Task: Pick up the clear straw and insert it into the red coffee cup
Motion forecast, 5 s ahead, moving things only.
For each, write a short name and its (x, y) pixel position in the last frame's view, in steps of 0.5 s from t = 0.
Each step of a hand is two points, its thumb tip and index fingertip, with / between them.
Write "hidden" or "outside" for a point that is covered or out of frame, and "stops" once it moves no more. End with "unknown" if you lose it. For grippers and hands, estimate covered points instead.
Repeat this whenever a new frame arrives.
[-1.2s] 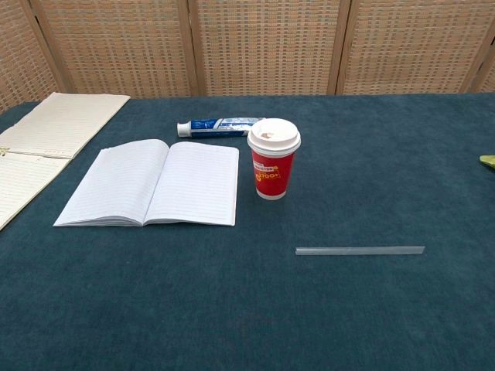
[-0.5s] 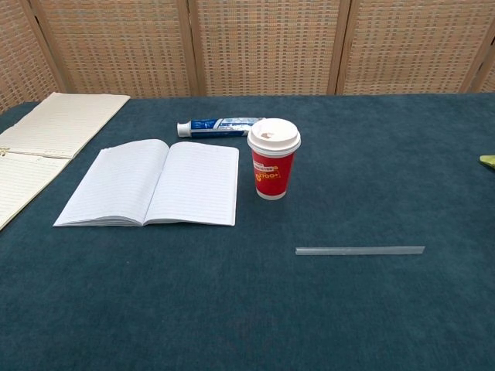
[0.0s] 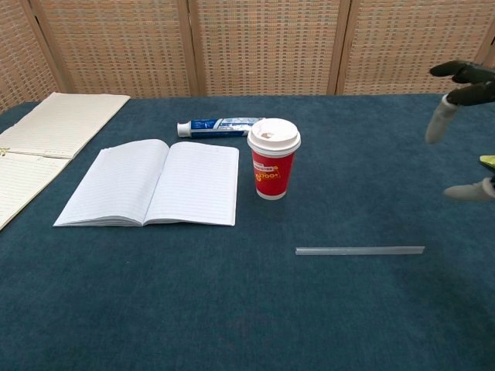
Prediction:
clear plastic straw: (360, 250) (360, 250) (360, 250) (360, 250) (360, 250) (360, 248) (373, 181) (388, 99) (371, 0) (303, 0) (301, 10)
five-fingered robot hand: (445, 192)/(431, 141) (377, 216)/(374, 189) (345, 247)/(342, 223) (336, 252)/(333, 233) (331, 254)/(329, 239) (330, 257)/(328, 245) (343, 183)/(342, 173) (359, 90)/(360, 80) (371, 0)/(377, 0) (304, 0)/(309, 0) (301, 0)/(306, 0)

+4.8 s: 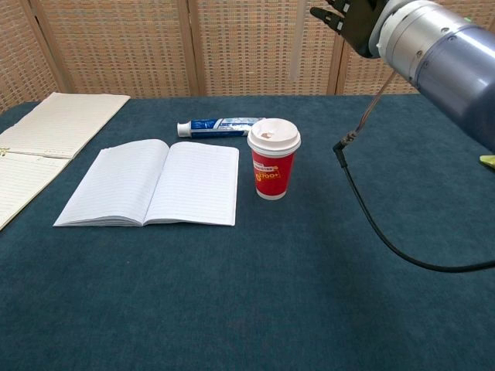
clear plastic straw: (302, 5) (300, 17) (291, 34) (289, 43) (280, 50) (272, 56) (272, 62) (272, 70) (270, 94) (267, 139) (267, 148)
five-fingered robot hand: (301, 0)/(306, 0) (300, 0)/(305, 0) (292, 4)/(296, 0) (289, 14)/(293, 9) (279, 21)/(284, 17) (271, 27)/(276, 23) (271, 35)/(276, 31) (270, 44)/(274, 40) (271, 52)/(275, 46) (274, 55)/(275, 45) (326, 68)/(334, 24)

